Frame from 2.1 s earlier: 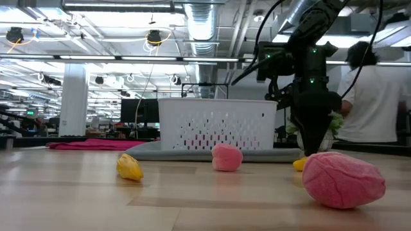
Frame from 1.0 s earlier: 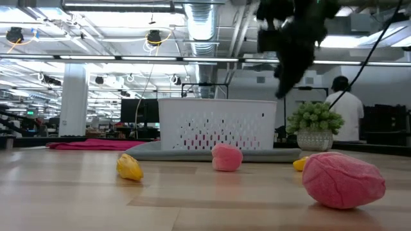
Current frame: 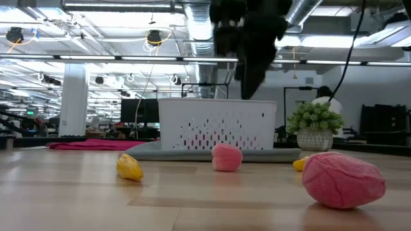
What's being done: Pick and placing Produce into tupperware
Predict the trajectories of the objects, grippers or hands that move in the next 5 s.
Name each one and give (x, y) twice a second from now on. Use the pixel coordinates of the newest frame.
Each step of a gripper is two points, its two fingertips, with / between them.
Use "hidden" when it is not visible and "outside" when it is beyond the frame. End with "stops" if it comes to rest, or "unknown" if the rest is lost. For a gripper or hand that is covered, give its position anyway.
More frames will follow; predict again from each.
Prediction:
yellow toy vegetable: (129, 167) (129, 167) (129, 167) (130, 167) (139, 155) (168, 93) (198, 32) (210, 37) (219, 74) hidden hidden
robot's left gripper: outside outside (114, 102)/(94, 105) (138, 132)/(114, 136) (136, 171)/(112, 178) (162, 132)/(158, 133) (195, 41)/(194, 40) (205, 30)/(205, 28) (218, 75)/(218, 73) (214, 126)/(214, 125) (214, 120)/(213, 120)
robot's right gripper: (250, 94)/(246, 105) outside outside outside outside outside outside outside outside outside outside

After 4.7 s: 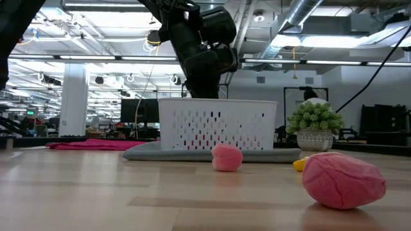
yellow toy corn: (315, 164) (315, 164) (315, 164) (315, 164) (315, 164) (315, 164) (315, 164) (306, 142) (282, 62) (268, 4) hidden
robot's left gripper: (219, 121)/(219, 119) (220, 88)/(221, 85) outside outside outside outside outside outside outside stops
robot's right gripper: outside outside outside outside/(313, 3) (342, 60)/(320, 71) (332, 122)/(311, 121) (331, 162)/(307, 157) (319, 154)/(311, 153) (288, 66)/(284, 69) outside (225, 26)/(225, 28)

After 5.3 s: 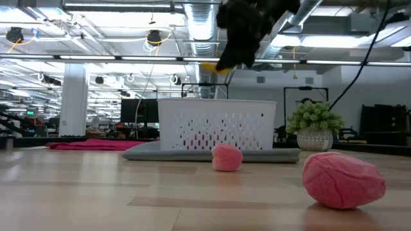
robot's right gripper: (218, 69)/(218, 70) (216, 98)/(217, 102) (214, 32)/(215, 46) outside outside outside outside outside outside/(282, 18) (375, 4)/(327, 56) (391, 114)/(324, 127)

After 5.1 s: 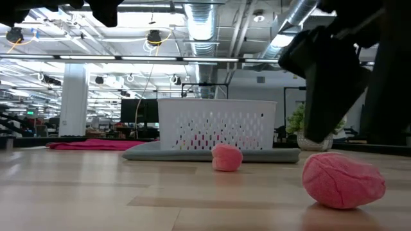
large pink plush sweet potato: (343, 180) (343, 180) (335, 189) (288, 111) (241, 33) (219, 12) hidden hidden hidden hidden hidden
robot's left gripper: outside outside outside outside outside outside outside (141, 9)/outside (142, 11)/outside (142, 4)/outside (142, 4)/outside
robot's right gripper: (373, 130)/(314, 137) (365, 139)/(307, 145) (396, 188)/(325, 181) (340, 167)/(301, 169) (246, 42)/(234, 58) outside (218, 79)/(217, 83) (225, 107)/(226, 114) (235, 63)/(226, 80) (237, 123)/(225, 128) (235, 161)/(223, 159)

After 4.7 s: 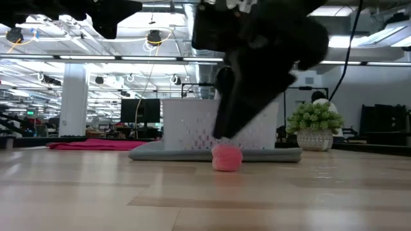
small pink plush fruit: (227, 157) (227, 157) (227, 157) (227, 157) (229, 158) (231, 158) (224, 136) (215, 102) hidden hidden hidden
robot's left gripper: (142, 4)/outside (142, 4)/outside (142, 4)/outside (142, 4)/outside (142, 4)/outside (142, 4)/outside (142, 3)/outside (141, 7)/outside (141, 13)/outside (140, 19)/outside (40, 56)/(28, 16)
robot's right gripper: (227, 132)/(216, 135) (235, 165)/(223, 162) (231, 127)/(219, 133) (232, 138)/(222, 143) (229, 138)/(221, 141) (237, 157)/(229, 158) (228, 148)/(224, 149) (216, 98)/(215, 98) (221, 113)/(221, 114) (219, 99)/(221, 103) (233, 63)/(232, 67)

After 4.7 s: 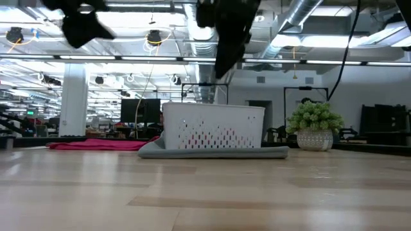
robot's left gripper: (119, 35)/(113, 11) outside outside outside outside outside outside outside (128, 65)/(128, 69) (141, 87)/(142, 92) (143, 104)/(146, 105)
robot's right gripper: (217, 73)/(218, 81) (237, 63)/(235, 66) (240, 67)/(237, 69) (246, 66)/(242, 68) (247, 66)/(243, 68) (252, 64)/(249, 67) (257, 63)/(254, 66) (259, 63)/(255, 66) (279, 58)/(272, 61) (305, 57)/(293, 59) (349, 35)/(336, 42)

